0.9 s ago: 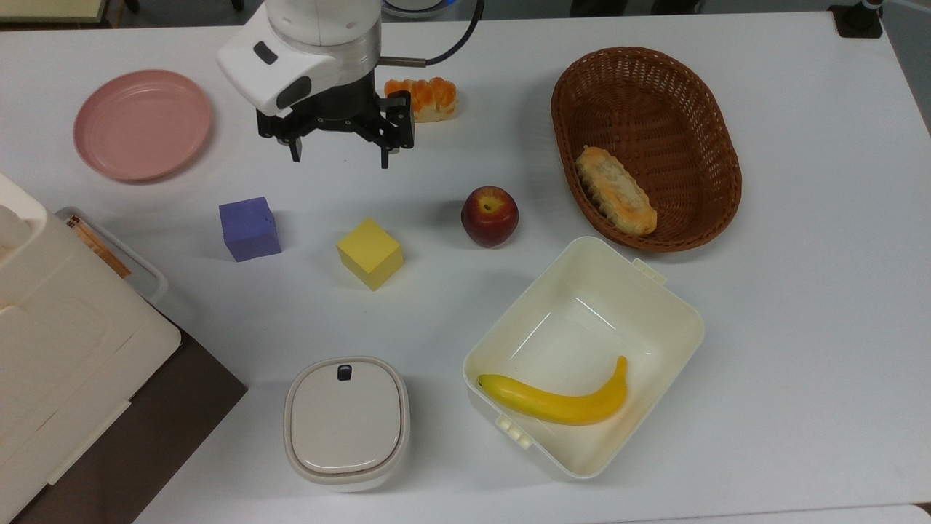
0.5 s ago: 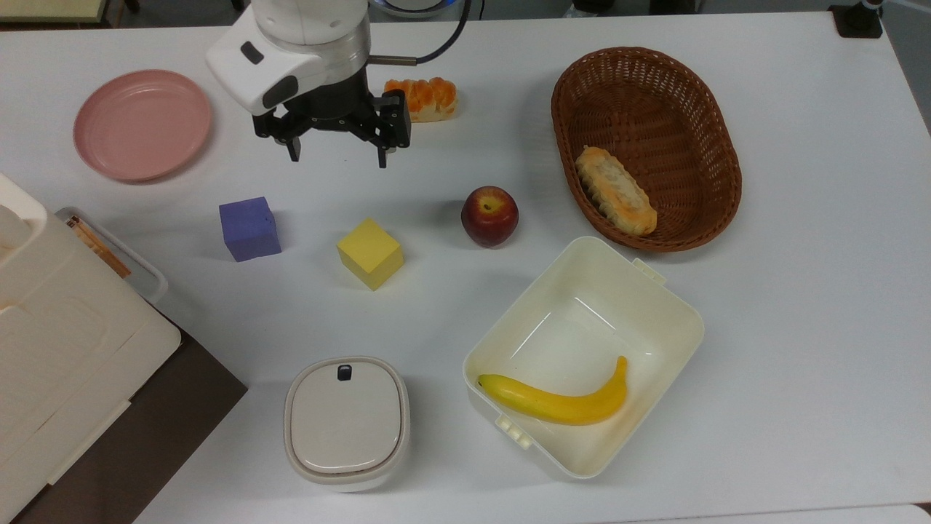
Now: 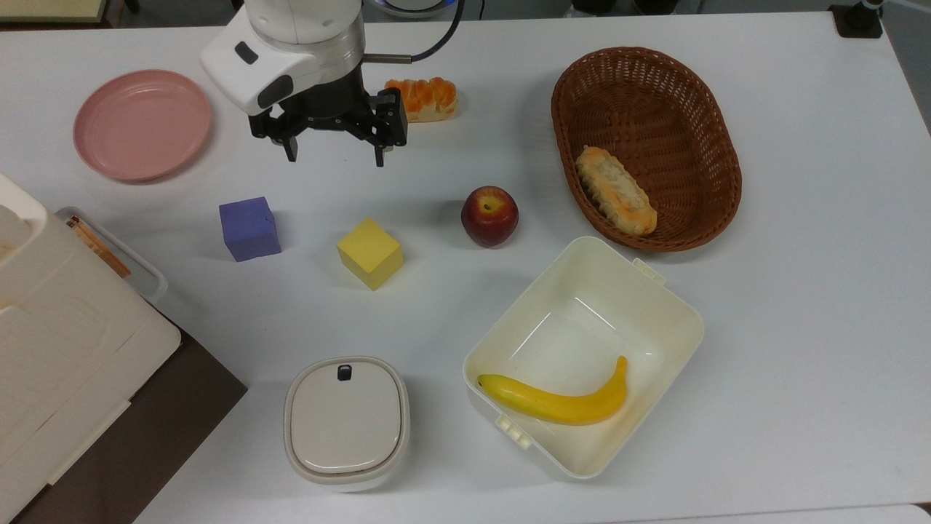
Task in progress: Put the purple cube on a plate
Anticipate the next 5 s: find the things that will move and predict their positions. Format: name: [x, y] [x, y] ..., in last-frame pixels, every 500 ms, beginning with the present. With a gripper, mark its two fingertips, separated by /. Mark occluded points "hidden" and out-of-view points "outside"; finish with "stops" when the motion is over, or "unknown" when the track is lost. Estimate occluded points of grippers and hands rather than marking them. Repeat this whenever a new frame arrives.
purple cube: [250, 229] [250, 229] [250, 229] [250, 229] [250, 229] [250, 229] [250, 229] [248, 227] [218, 204] [178, 150] [152, 98]
gripper: [296, 153]/[375, 158] [296, 146]/[376, 151] [249, 139]/[330, 147] [253, 141]/[334, 148] [230, 143]/[308, 147] [198, 163]/[267, 159] [207, 204]/[273, 198] [222, 229]/[271, 224] [204, 215]/[247, 212] [155, 147]/[199, 145] [132, 86]/[172, 83]

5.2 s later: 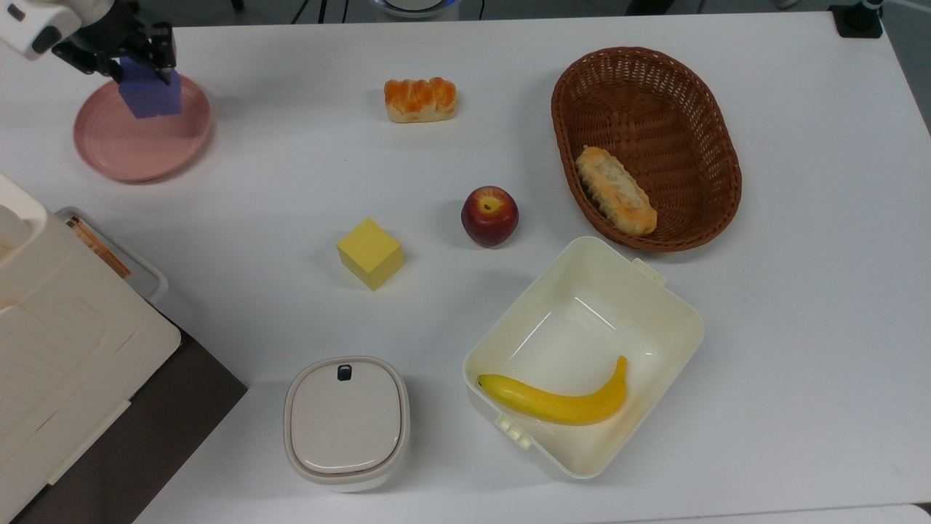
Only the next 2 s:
purple cube: [148, 86] [139, 113] [137, 124] stops
gripper: [127, 84]/[165, 81] [116, 112]/[159, 109] [80, 86]/[153, 81] [168, 108]/[248, 100] [284, 118]/[363, 114]

